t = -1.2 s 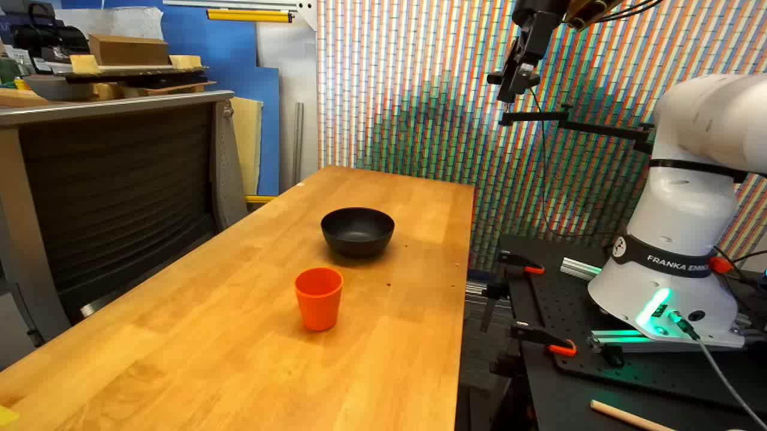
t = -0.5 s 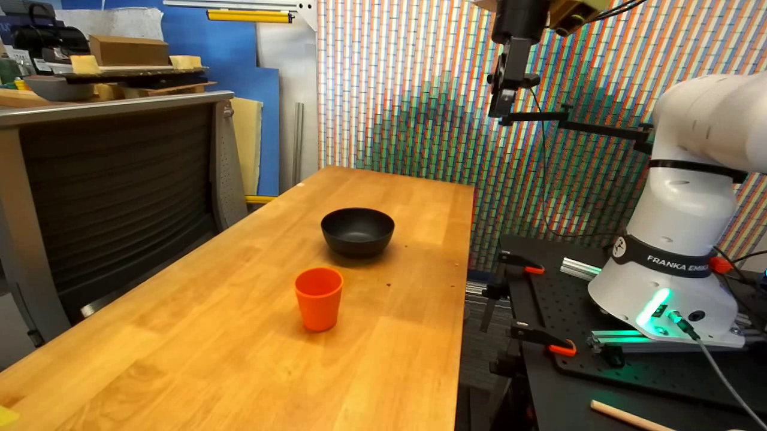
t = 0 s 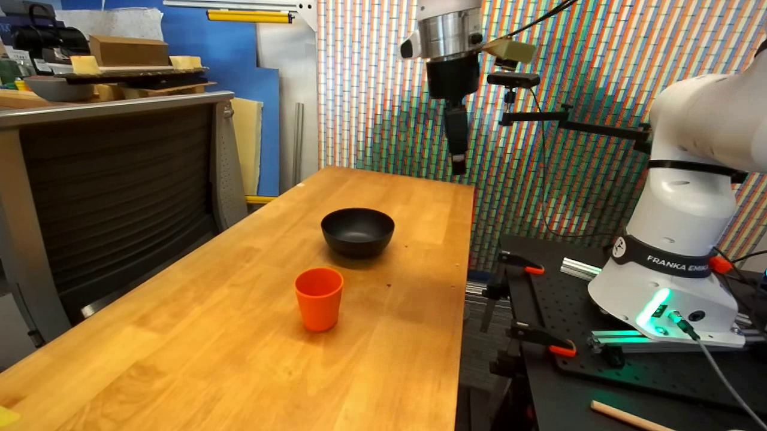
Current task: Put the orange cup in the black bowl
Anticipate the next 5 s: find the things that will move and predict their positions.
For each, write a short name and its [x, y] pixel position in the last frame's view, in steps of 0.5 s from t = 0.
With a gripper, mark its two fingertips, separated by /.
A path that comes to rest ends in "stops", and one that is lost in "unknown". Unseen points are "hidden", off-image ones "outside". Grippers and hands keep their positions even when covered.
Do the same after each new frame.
orange cup: [319, 298] [319, 298] [318, 298] [310, 297] [303, 295] [301, 275] [315, 221] [344, 193] [371, 216] [378, 224] [367, 224]
black robot gripper: [459, 175]/[460, 164] [388, 223]/[393, 201] [325, 266]/[332, 235] [307, 275]/[315, 256] [295, 280]/[303, 271] [301, 258]/[304, 253] [317, 205]/[321, 200] [348, 177]/[352, 174] [376, 202]/[380, 199] [383, 212]/[387, 208] [371, 212]/[380, 207]

